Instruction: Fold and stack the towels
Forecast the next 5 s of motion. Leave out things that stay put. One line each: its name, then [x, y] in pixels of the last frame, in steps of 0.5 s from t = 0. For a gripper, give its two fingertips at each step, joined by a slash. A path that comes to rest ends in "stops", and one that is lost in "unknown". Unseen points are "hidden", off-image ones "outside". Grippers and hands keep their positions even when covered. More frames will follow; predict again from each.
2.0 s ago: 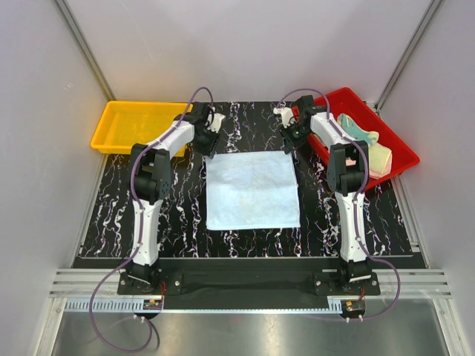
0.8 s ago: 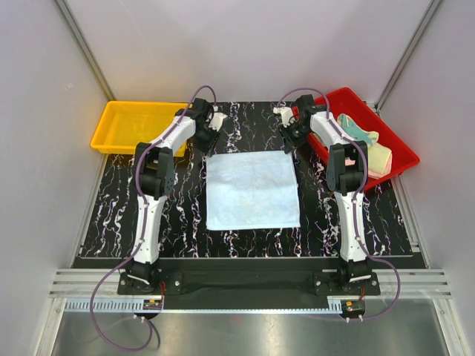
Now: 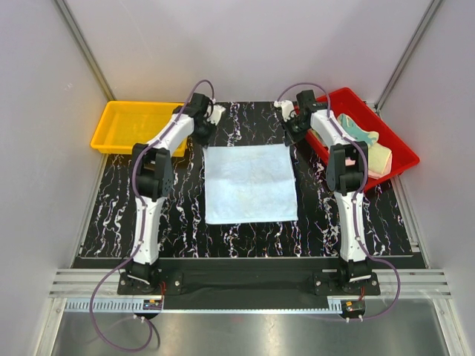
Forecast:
light blue towel: [250, 185] [247, 155] [250, 148] [256, 171] [254, 199] [247, 200] stops
robot's left gripper: [207, 147]/[207, 147] [201, 120]/[201, 120] [198, 113]/[198, 113] [194, 136]/[194, 136] [193, 154]/[193, 154] [206, 147]/[206, 147] [191, 136]/[201, 139] [191, 218]/[202, 216] [199, 216]/[205, 215] [200, 220]/[203, 219] [200, 220]/[200, 220]
robot's right gripper: [287, 144]/[287, 144] [292, 114]/[292, 114] [302, 109]/[302, 109] [310, 137]/[310, 137] [317, 153]/[317, 153] [286, 148]/[286, 148] [288, 134]/[296, 133] [294, 211]/[302, 214] [287, 222]/[293, 224] [289, 223]/[292, 225] [292, 222]/[292, 222]

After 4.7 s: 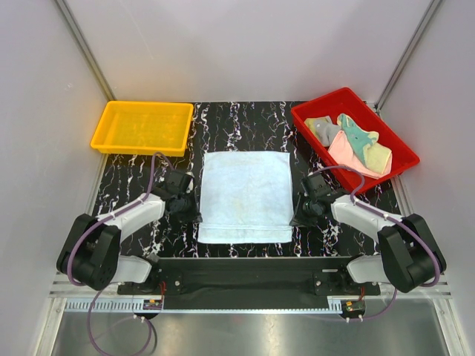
robot's left gripper: [201, 220]/[201, 220] [200, 217]/[200, 217] [198, 217]/[198, 217] [200, 232]/[200, 232] [198, 238]/[198, 238] [194, 233]/[205, 231] [189, 189]/[201, 185] [190, 175]/[201, 173] [188, 226]/[202, 224] [196, 236]/[208, 233] [198, 236]/[207, 233]
robot's right gripper: [291, 224]/[291, 224] [292, 221]/[292, 221] [291, 215]/[291, 215] [294, 222]/[294, 222] [291, 233]/[291, 233] [290, 233]/[296, 236] [277, 188]/[287, 190] [283, 175]/[292, 177] [289, 212]/[301, 216] [288, 237]/[298, 241] [284, 237]/[292, 240]

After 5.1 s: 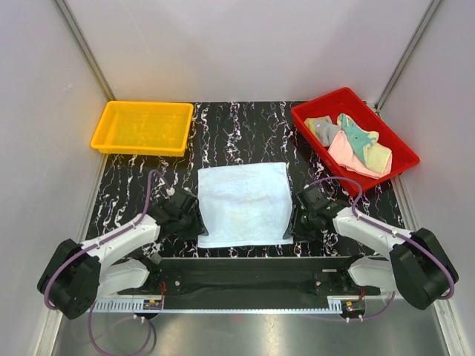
light blue towel: [245, 205] [245, 205] [245, 205] [245, 207] [245, 198] [246, 189] [245, 159] [250, 146] [248, 180] [247, 194] [247, 198]
robot's left gripper: [198, 237]/[207, 233] [191, 243]/[203, 240] [196, 245]/[206, 241] [204, 244]/[204, 244] [207, 223]/[207, 223] [206, 177]/[206, 177] [195, 129]/[195, 129] [203, 133]/[203, 133] [205, 225]/[205, 225] [203, 231]/[203, 231] [204, 233]/[204, 233]
robot's right gripper: [284, 237]/[292, 240] [288, 239]/[289, 240] [287, 239]/[288, 239] [287, 238]/[288, 239] [287, 220]/[288, 220] [294, 174]/[295, 175] [287, 124]/[289, 124] [300, 128]/[302, 128] [293, 220]/[294, 220] [291, 227]/[292, 227] [291, 231]/[293, 231]

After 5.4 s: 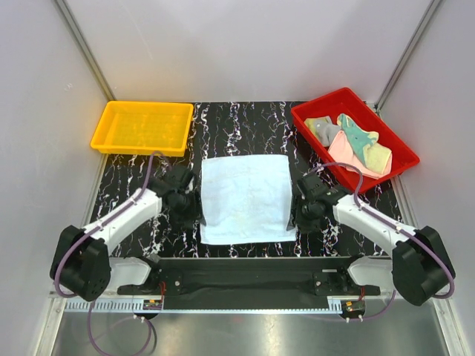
light blue towel: [247, 200] [247, 200] [247, 200] [247, 200] [247, 200] [247, 199] [247, 197] [247, 193] [247, 185] [247, 194] [247, 203]
robot's left gripper: [193, 226]/[205, 223] [198, 145]/[211, 147] [198, 154]/[206, 158] [198, 157]/[204, 160] [198, 149]/[206, 153] [201, 159]/[208, 163] [206, 160]/[206, 160] [207, 152]/[207, 152] [203, 139]/[203, 139] [203, 166]/[203, 166] [200, 185]/[200, 185]
robot's right gripper: [287, 228]/[300, 231] [275, 152]/[284, 150] [285, 156]/[291, 154] [285, 155]/[289, 153] [286, 156]/[288, 155] [287, 156]/[287, 156] [286, 156]/[286, 156] [287, 147]/[287, 147] [293, 138]/[293, 138] [293, 161]/[293, 161] [296, 188]/[296, 188]

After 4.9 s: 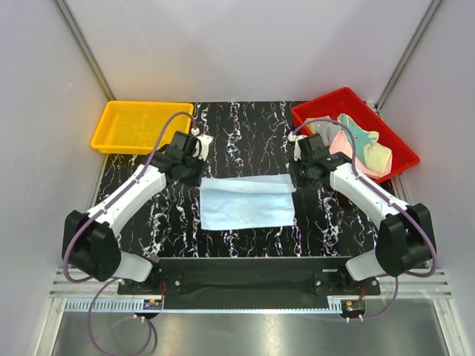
light blue towel: [247, 202] [247, 204] [248, 206] [248, 207] [248, 207] [247, 207] [247, 207] [247, 207] [247, 202] [228, 177] [205, 147]
robot's left gripper: [200, 182]/[200, 182] [200, 198]/[200, 198] [194, 210]/[198, 212] [207, 208]/[213, 209] [203, 217]/[213, 216] [199, 199]/[213, 198] [194, 201]/[211, 200] [198, 211]/[211, 209] [208, 200]/[208, 200] [200, 151]/[200, 151] [168, 123]/[168, 123]
robot's right gripper: [295, 185]/[295, 185] [298, 199]/[298, 199] [296, 211]/[299, 211] [290, 207]/[293, 208] [289, 211]/[292, 212] [285, 185]/[288, 186] [279, 171]/[296, 177] [280, 170]/[299, 176] [281, 170]/[300, 175] [277, 164]/[295, 169] [268, 165]/[286, 169]

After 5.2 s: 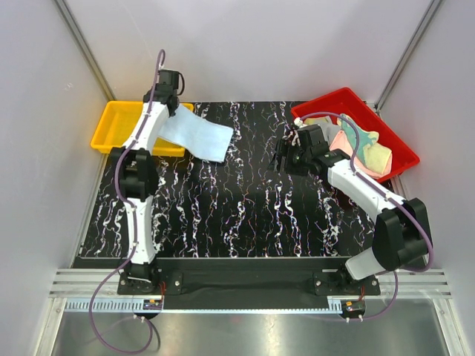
light blue towel: [194, 133] [176, 131] [159, 131] [149, 131] stops
pink towel: [356, 156] [356, 156] [356, 156] [356, 156] [356, 156] [356, 156] [356, 156] [354, 156] [352, 157] [351, 147] [354, 107]
robot's left gripper: [157, 113]/[157, 113] [135, 120]/[135, 120] [125, 125]/[125, 125] [107, 122]/[120, 121] [125, 111]/[147, 106] [197, 143]/[224, 149] [208, 167]/[231, 176] [205, 164]/[228, 175] [203, 164]/[226, 175] [205, 165]/[228, 175] [203, 163]/[225, 168]
robot's right gripper: [268, 168]/[286, 171] [268, 167]/[286, 171] [269, 169]/[287, 172] [268, 169]/[287, 172] [269, 158]/[288, 162] [343, 123]/[359, 135] [333, 139]/[345, 147] [349, 123]/[353, 125] [346, 130]/[356, 137] [342, 143]/[342, 144] [358, 80]/[359, 81]

